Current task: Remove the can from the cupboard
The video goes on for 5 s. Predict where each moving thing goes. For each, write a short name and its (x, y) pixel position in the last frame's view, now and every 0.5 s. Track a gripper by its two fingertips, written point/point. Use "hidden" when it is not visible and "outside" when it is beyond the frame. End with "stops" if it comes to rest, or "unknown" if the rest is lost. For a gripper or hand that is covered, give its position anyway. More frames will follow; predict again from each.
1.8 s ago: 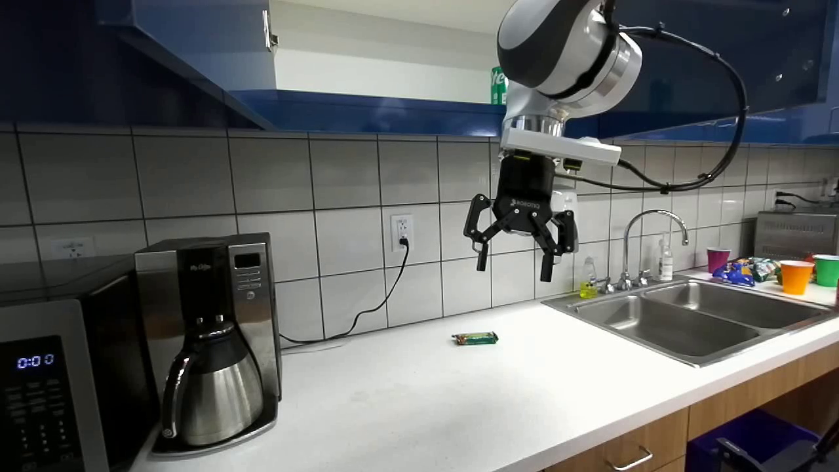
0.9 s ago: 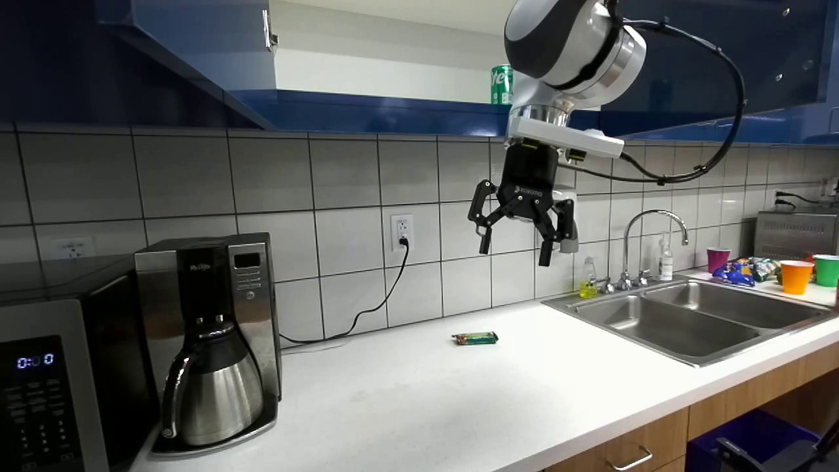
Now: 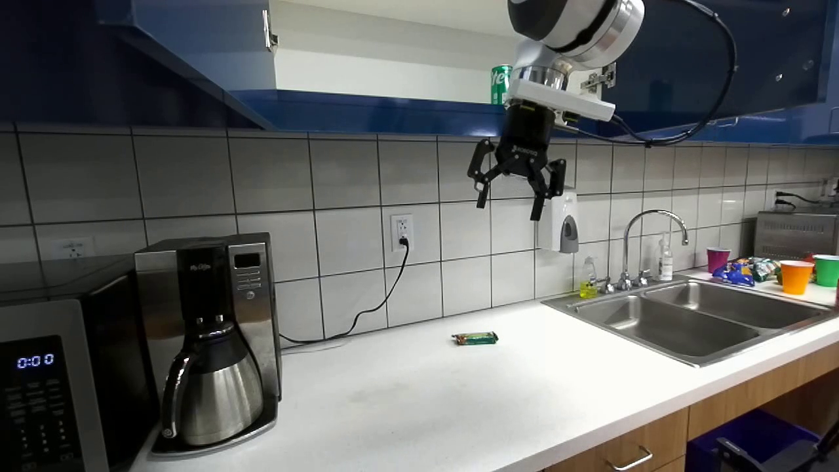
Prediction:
gripper: (532, 221)/(483, 210) (531, 201)/(484, 191) (528, 188)/(485, 178) (526, 175)/(485, 165) (522, 173)/(482, 163) (521, 173)/(482, 162) (521, 173)/(482, 163) (525, 161)/(486, 151) (534, 143)/(495, 135) (546, 123)/(509, 117) (543, 109)/(506, 103)

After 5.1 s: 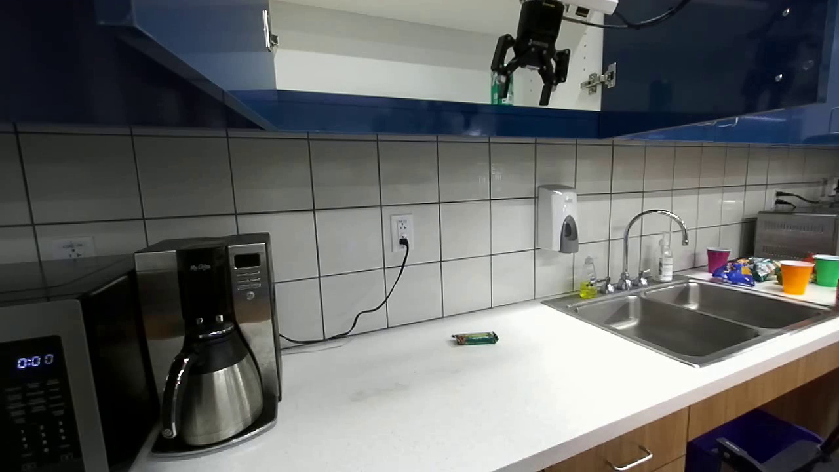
gripper: (542, 105)/(505, 99) (542, 92)/(506, 86) (540, 89)/(504, 84) (541, 87)/(506, 82) (534, 93)/(501, 89) (530, 89)/(497, 87) (525, 92)/(493, 90) (523, 93)/(491, 91) (521, 96)/(489, 94) (516, 95)/(485, 94) (514, 94)/(483, 93)

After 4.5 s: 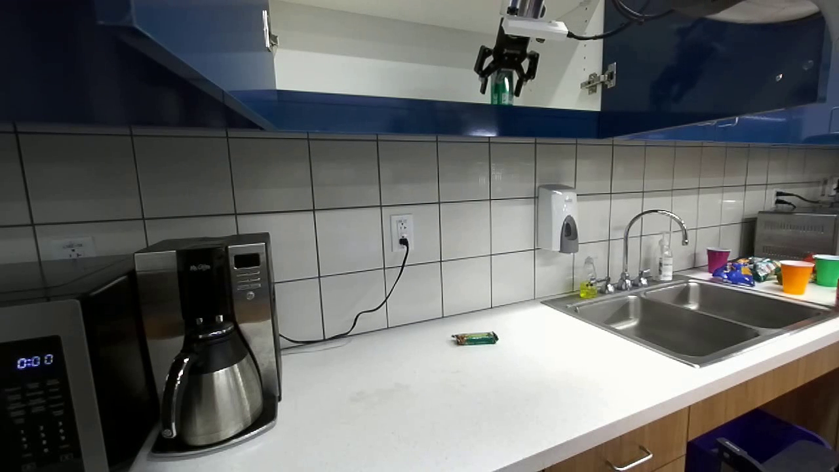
green soda can: (502, 87) (502, 87) (498, 87) (495, 86) (490, 85) (487, 82) (488, 70) (487, 60) (482, 55) (494, 72) (501, 103)
gripper: (516, 95)/(485, 94) (514, 94)/(483, 93) (509, 97)/(485, 96) (505, 98)/(485, 98) (500, 98)/(480, 97) (495, 93)/(475, 92) (498, 80)/(478, 79) (496, 68)/(475, 66) (492, 66)/(471, 62) (503, 83)/(480, 78) (517, 108)/(493, 102)

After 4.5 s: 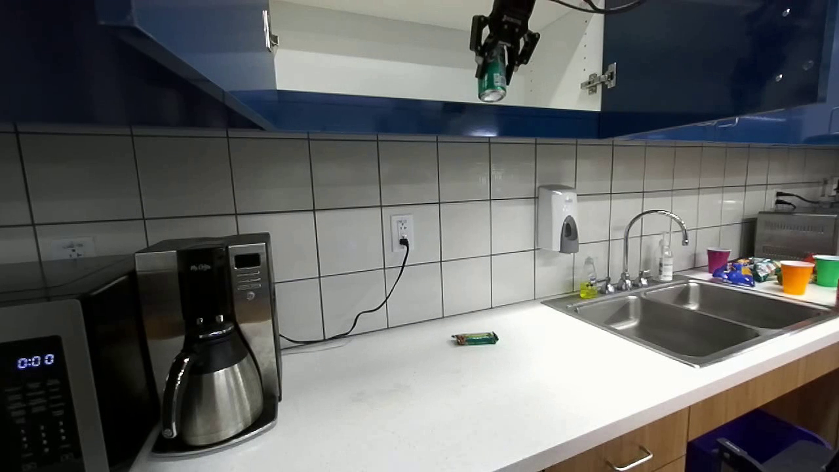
green soda can: (494, 73) (501, 105) (508, 137) (512, 172) (513, 205) (511, 230) (507, 253) (503, 272) (503, 277) (502, 283) (499, 295)
gripper: (504, 84)/(481, 79) (518, 109)/(494, 103) (523, 147)/(498, 141) (523, 185)/(498, 180) (526, 219)/(500, 214) (524, 240)/(500, 236) (520, 262)/(496, 261) (516, 286)/(492, 285) (515, 289)/(492, 288) (515, 289)/(492, 288) (514, 300)/(490, 299)

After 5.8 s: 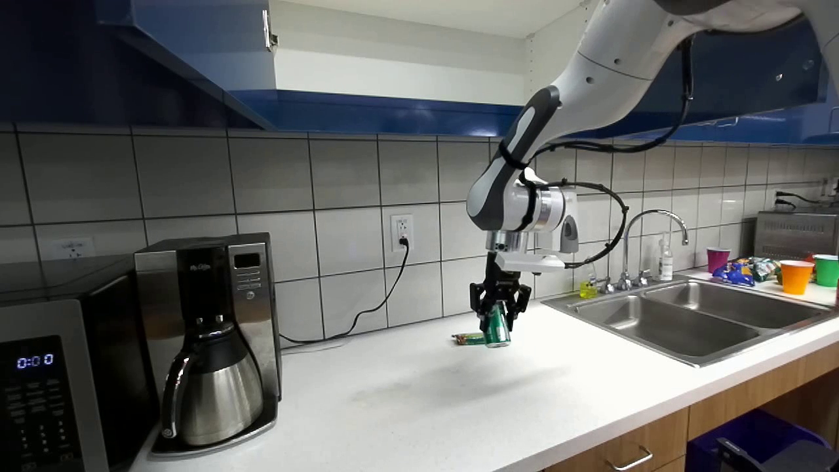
green soda can: (494, 323) (486, 336) (479, 344) (476, 347) (474, 348) stops
gripper: (508, 330)/(486, 332) (499, 344)/(478, 346) (491, 354)/(471, 356) (487, 354)/(467, 357) (484, 355)/(465, 358) (483, 355)/(464, 359) (481, 354)/(462, 358) (485, 352)/(458, 358) (487, 356)/(458, 362) (482, 354)/(453, 361) (491, 345)/(461, 351)

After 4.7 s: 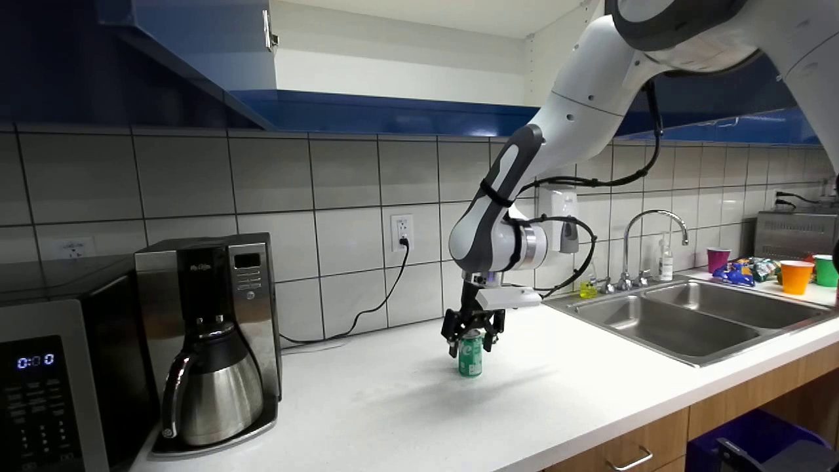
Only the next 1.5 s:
gripper: (485, 350)/(455, 357) (496, 336)/(465, 342) (506, 316)/(475, 322) (508, 318)/(476, 323)

